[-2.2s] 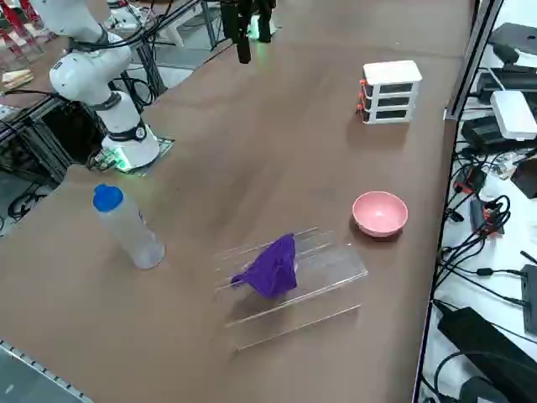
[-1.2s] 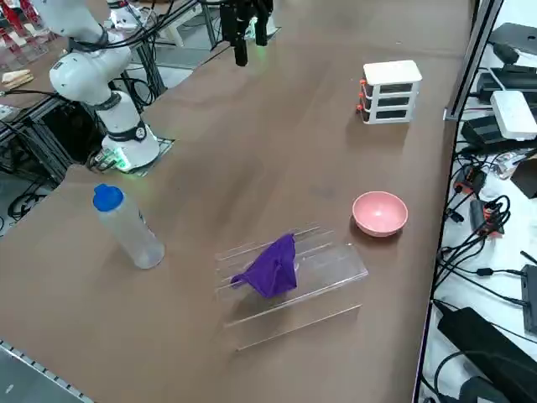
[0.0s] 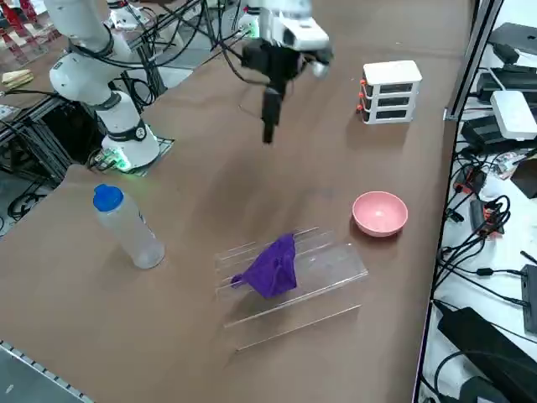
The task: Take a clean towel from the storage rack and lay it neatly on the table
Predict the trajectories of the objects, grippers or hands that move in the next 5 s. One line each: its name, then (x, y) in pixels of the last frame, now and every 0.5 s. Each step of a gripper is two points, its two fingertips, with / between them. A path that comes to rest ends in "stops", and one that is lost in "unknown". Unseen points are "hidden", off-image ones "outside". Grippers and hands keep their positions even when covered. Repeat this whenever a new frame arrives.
purple towel: (271, 269) (271, 269) (271, 269) (271, 269) (271, 269) (271, 270) (271, 270) (269, 263) (266, 242) (264, 187) (262, 131)
gripper: (266, 141)/(274, 124) (286, 200)/(278, 181) (281, 258)/(265, 237) (292, 271)/(274, 250) (291, 281)/(274, 259) (289, 286)/(275, 268) (285, 281)/(281, 276) (282, 272)/(281, 271) (268, 218)/(267, 217) (270, 131)/(270, 130) (266, 90)/(266, 89)

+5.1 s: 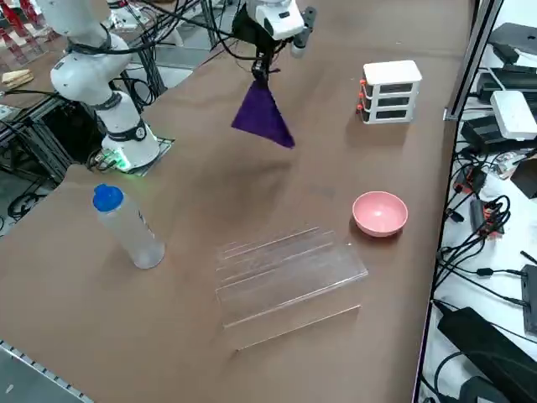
purple towel: (262, 118) (262, 138) (263, 158) (264, 174) (266, 179) (268, 182) stops
gripper: (262, 85)/(263, 84) (257, 71)/(258, 70) (258, 120)/(258, 119) (271, 176)/(272, 175) (280, 189)/(281, 188) (283, 203)/(287, 192) (288, 212)/(297, 187) (285, 211)/(296, 189) (286, 212)/(294, 195) (288, 213)/(295, 199) (289, 216)/(295, 202)

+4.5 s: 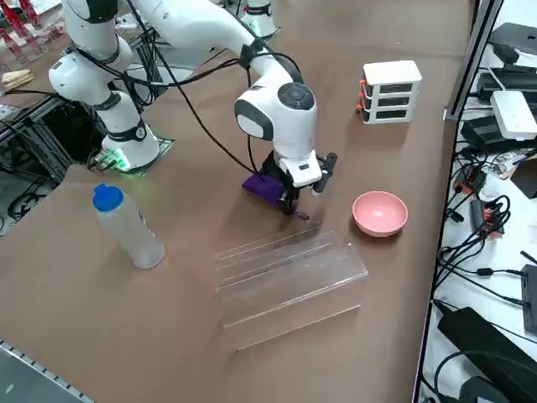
purple towel: (271, 185) (271, 185) (271, 185) (271, 185) (271, 185) (271, 185) (271, 184) (271, 183) (272, 182) (268, 178) (264, 173)
gripper: (288, 213)/(295, 199) (289, 216)/(295, 202) (289, 216)/(295, 204) (291, 215)/(295, 206) (291, 214)/(295, 206) (292, 213)/(295, 207) (293, 209)/(293, 208) (292, 203)/(292, 202) (274, 184)/(274, 184) (249, 148)/(249, 148) (231, 142)/(231, 142)

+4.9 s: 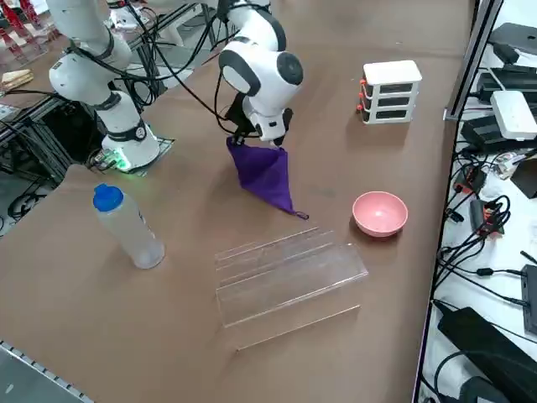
gripper: (233, 141)/(233, 141) (225, 146)/(226, 145) (224, 151)/(230, 139) (246, 146)/(259, 126) (275, 141)/(288, 132) (285, 154)/(296, 149) (285, 155)/(295, 150) (282, 156)/(292, 152) (280, 157)/(287, 154) (282, 157)/(284, 156) (282, 157)/(283, 156)

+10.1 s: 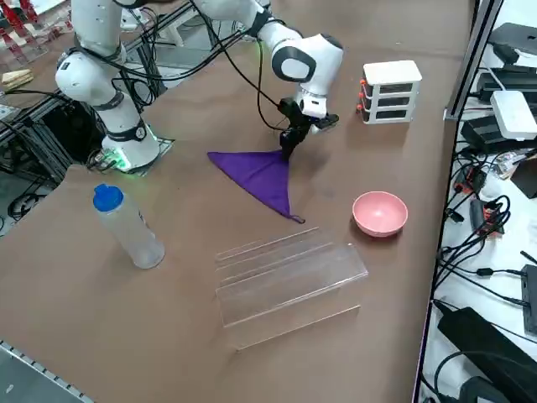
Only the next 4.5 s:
purple towel: (261, 174) (261, 174) (260, 175) (252, 180) (247, 183) (244, 184) stops
gripper: (284, 158)/(285, 158) (281, 159)/(282, 158) (250, 150)/(251, 149) (212, 173)/(213, 172) (201, 190)/(202, 189) (199, 201)/(204, 195) (217, 199)/(230, 185) (259, 145)/(279, 126) (263, 86)/(284, 64) (255, 73)/(274, 53)

